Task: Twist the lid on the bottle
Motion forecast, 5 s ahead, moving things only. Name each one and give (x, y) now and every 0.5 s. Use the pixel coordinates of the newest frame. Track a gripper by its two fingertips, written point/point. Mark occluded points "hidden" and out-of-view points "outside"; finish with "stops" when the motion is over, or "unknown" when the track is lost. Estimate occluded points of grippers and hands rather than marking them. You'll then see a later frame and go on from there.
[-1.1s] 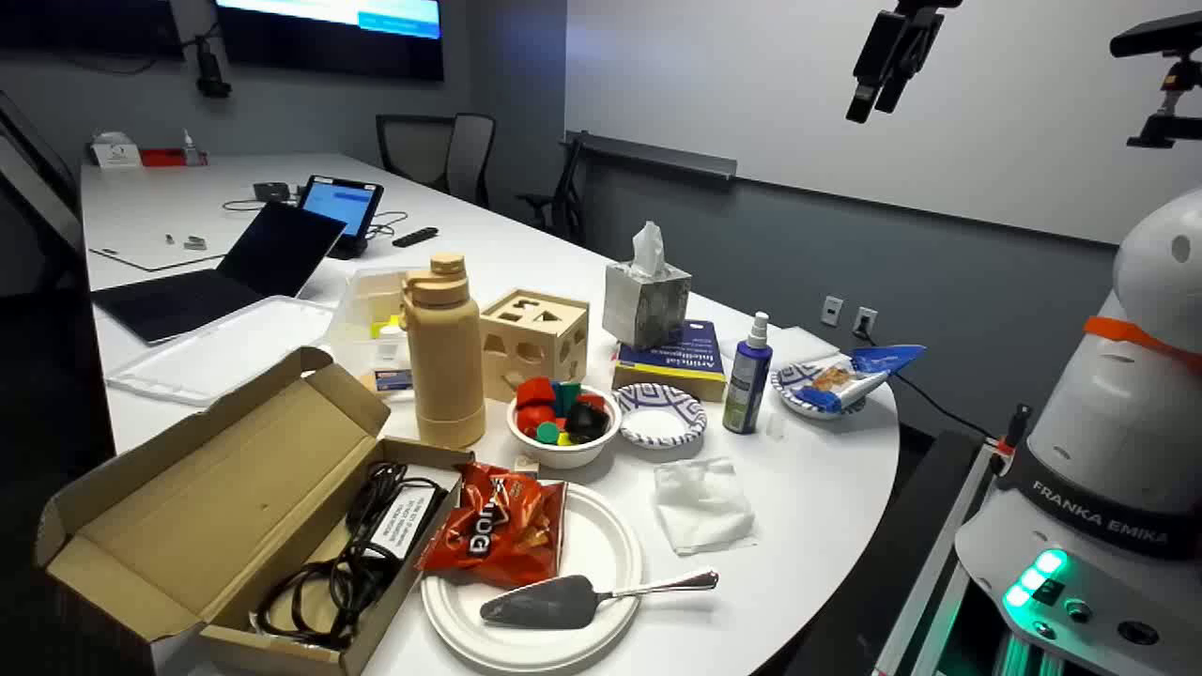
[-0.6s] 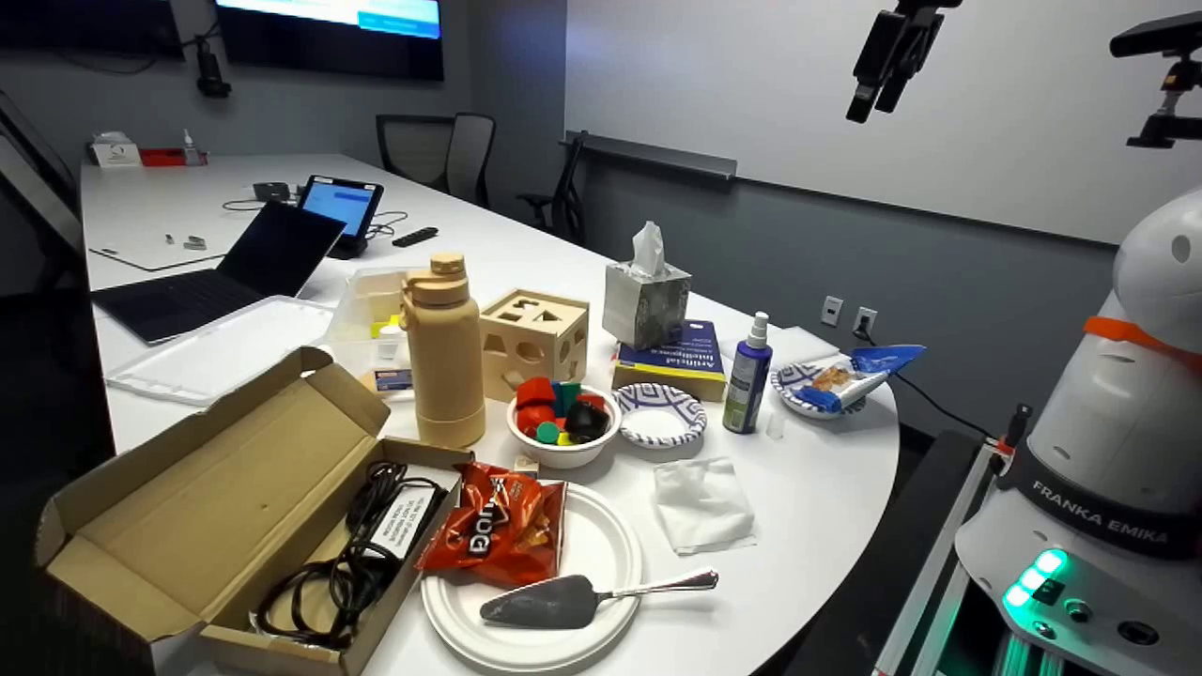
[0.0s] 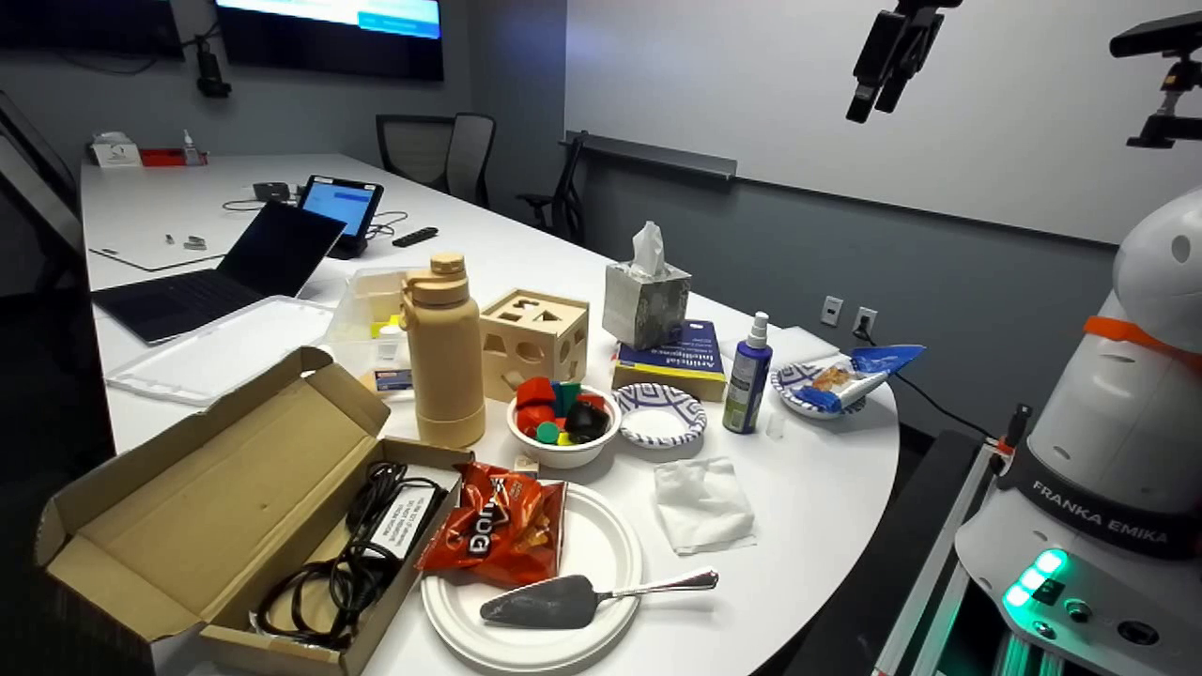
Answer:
gripper: (882, 110)/(856, 121) (835, 117)/(811, 133) (689, 133)/(669, 153) (575, 160)/(553, 180) (505, 196)/(477, 216) (484, 223)/(452, 242) (477, 236)/(445, 256) (470, 248)/(437, 269) (459, 259)/(441, 271) stops

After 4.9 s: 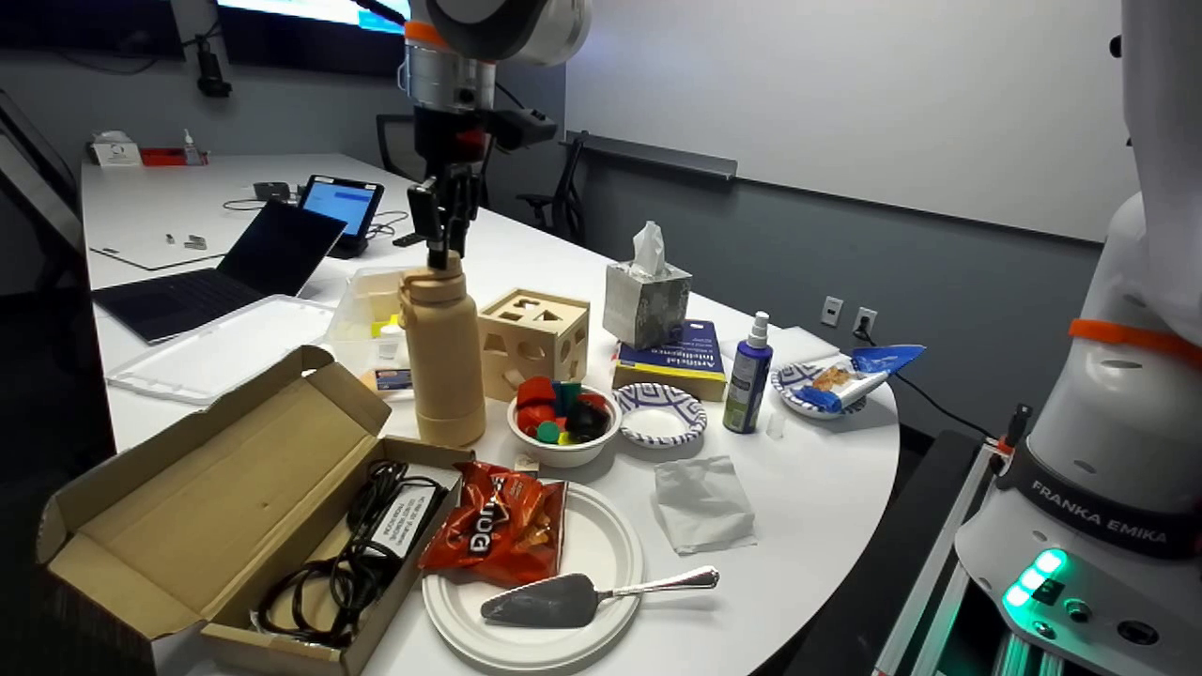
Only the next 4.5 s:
gripper: (456, 257)/(441, 267) (449, 254)/(440, 266) (448, 252)/(446, 265) (447, 251)/(453, 264) (450, 253)/(463, 265) (448, 254)/(466, 265) (447, 254)/(470, 264) (447, 254)/(473, 263) (445, 245)/(491, 261) (455, 209)/(491, 232)

